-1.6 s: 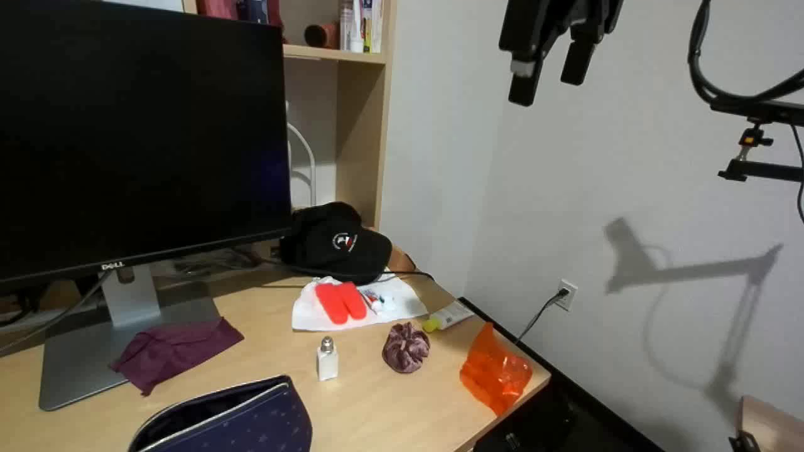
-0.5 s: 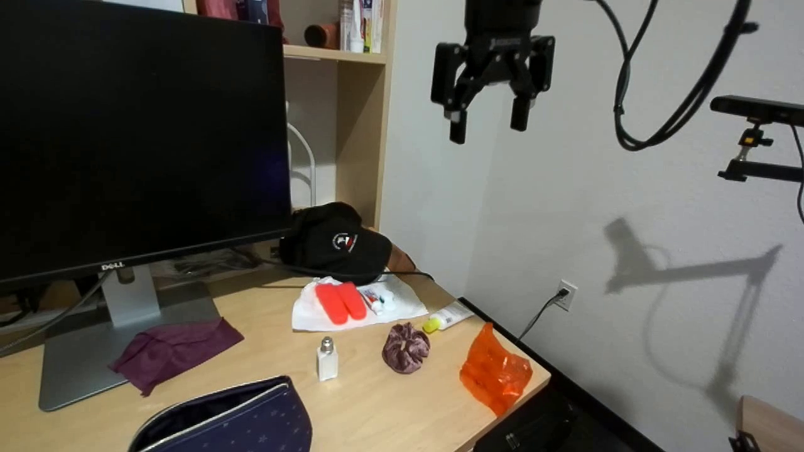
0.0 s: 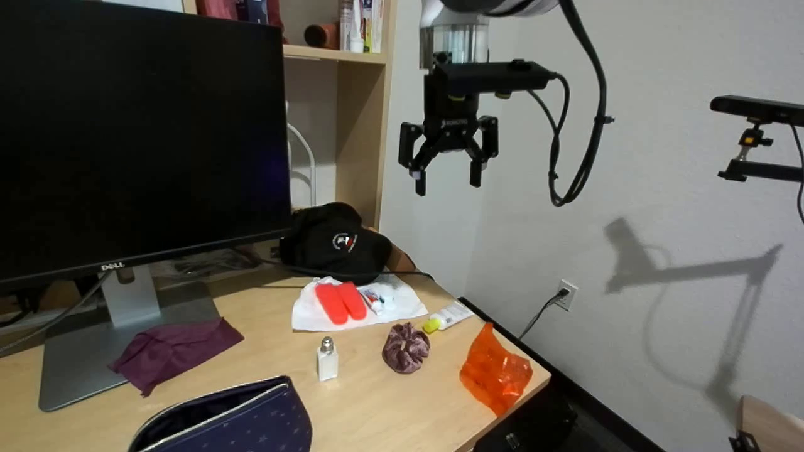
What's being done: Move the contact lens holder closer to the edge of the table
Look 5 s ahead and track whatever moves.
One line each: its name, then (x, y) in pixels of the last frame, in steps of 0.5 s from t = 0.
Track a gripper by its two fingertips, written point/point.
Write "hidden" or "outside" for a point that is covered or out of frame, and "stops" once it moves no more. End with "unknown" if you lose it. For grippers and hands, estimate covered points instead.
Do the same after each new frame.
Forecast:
gripper: (474, 186)/(424, 194) (464, 202)/(416, 211) (456, 209)/(409, 216) (429, 236)/(386, 244) (428, 262)/(388, 272) (423, 272)/(384, 282) (420, 282)/(380, 290) (419, 290)/(379, 295) (423, 294)/(383, 298) (422, 299)/(382, 304) (427, 296)/(387, 301)

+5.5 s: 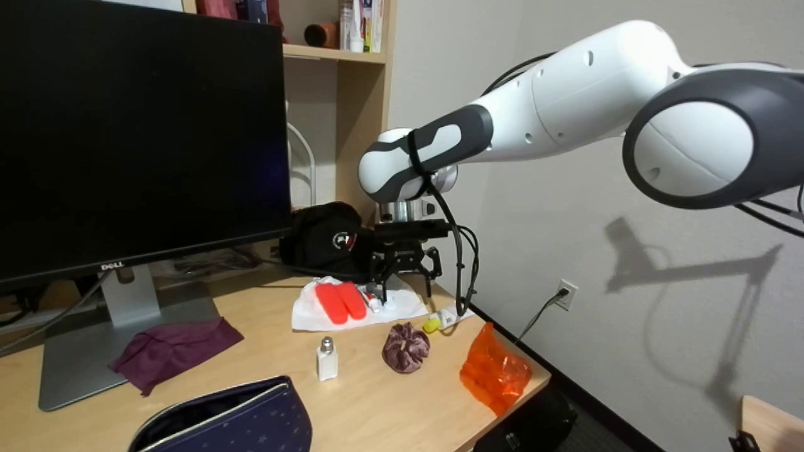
white and blue contact lens holder: (387, 298) (387, 298) (387, 298) (387, 298) (391, 298) (389, 295) (383, 288) (383, 276) (390, 275) (392, 278) (389, 303)
gripper: (428, 296)/(389, 300) (422, 299)/(383, 303) (421, 302)/(382, 306) (416, 301)/(381, 305) (404, 304)/(387, 305) (401, 304)/(389, 305) (391, 291)/(379, 291) (390, 278)/(378, 279) (398, 276)/(386, 281) (397, 279)/(386, 287) (391, 292)/(380, 301)

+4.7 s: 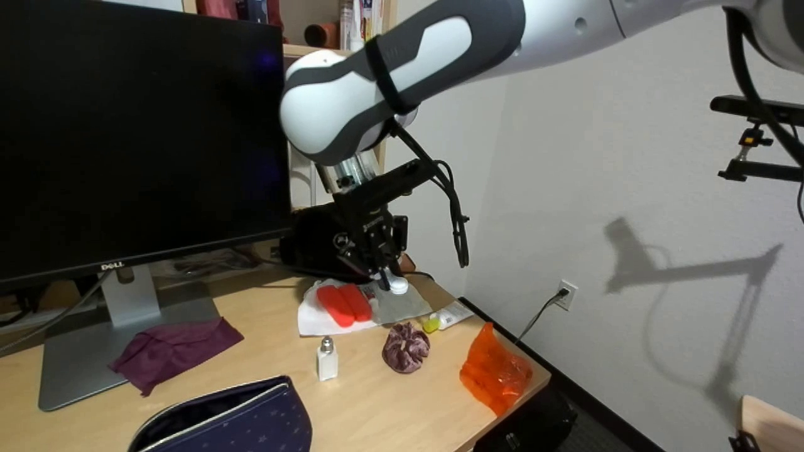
white and blue contact lens holder: (393, 280) (385, 323) (379, 356) (383, 362) (383, 381) (383, 391) stops
gripper: (399, 279)/(388, 287) (387, 318)/(378, 328) (382, 353)/(370, 361) (389, 358)/(376, 365) (389, 376)/(377, 385) (389, 388)/(376, 399) (398, 374)/(364, 400) (407, 344)/(361, 373) (447, 315)/(396, 336) (477, 284)/(424, 302) (480, 257)/(430, 277)

